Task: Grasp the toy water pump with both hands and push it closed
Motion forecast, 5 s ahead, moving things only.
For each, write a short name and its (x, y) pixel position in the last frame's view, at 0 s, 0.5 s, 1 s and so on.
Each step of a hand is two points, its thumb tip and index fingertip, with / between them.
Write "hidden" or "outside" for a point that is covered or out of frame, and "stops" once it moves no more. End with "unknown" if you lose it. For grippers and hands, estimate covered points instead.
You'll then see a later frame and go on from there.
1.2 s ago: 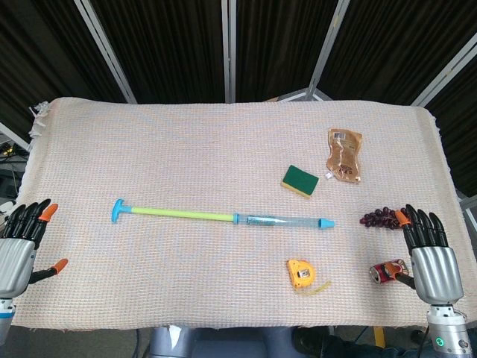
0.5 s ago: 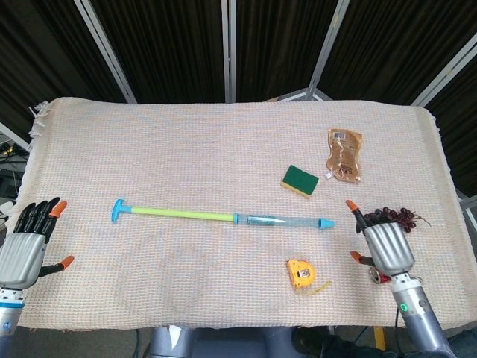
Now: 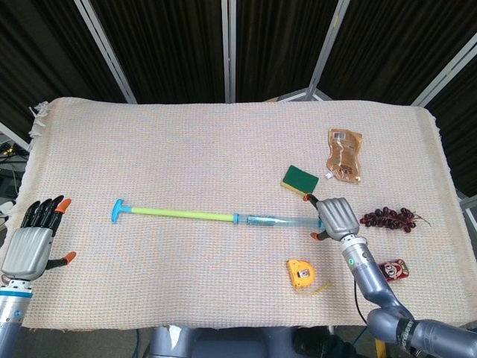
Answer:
left robot hand: (75, 254)/(70, 200) (76, 253)/(72, 200) (76, 253)/(72, 200) (76, 253)/(72, 200) (86, 242)/(85, 190) (108, 230)/(113, 193) (121, 226)/(127, 204) (123, 225)/(128, 209) (125, 224)/(129, 211) (128, 222)/(131, 212) (142, 220)/(145, 211)
right robot hand: (312, 234)/(304, 198) (302, 230)/(300, 209) (301, 230)/(299, 213) (301, 229)/(299, 216) (301, 229)/(300, 217) (301, 229)/(300, 217) (300, 229)/(298, 217) (299, 230)/(297, 218) (299, 230)/(297, 218) (298, 229)/(295, 218) (289, 228)/(286, 217)

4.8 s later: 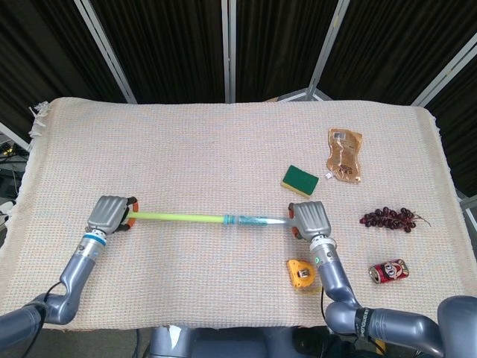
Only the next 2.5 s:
blue and green toy water pump: (222, 219) (226, 219) (230, 220) (233, 220) stops
left robot hand: (133, 220)/(136, 210) (159, 221)/(162, 211) (177, 222)/(180, 213) (191, 223)/(194, 213) (190, 220)/(200, 196) (165, 211)/(170, 172)
right robot hand: (294, 228)/(291, 217) (280, 228)/(276, 216) (271, 228)/(267, 216) (265, 228)/(261, 213) (272, 232)/(263, 194) (297, 230)/(290, 181)

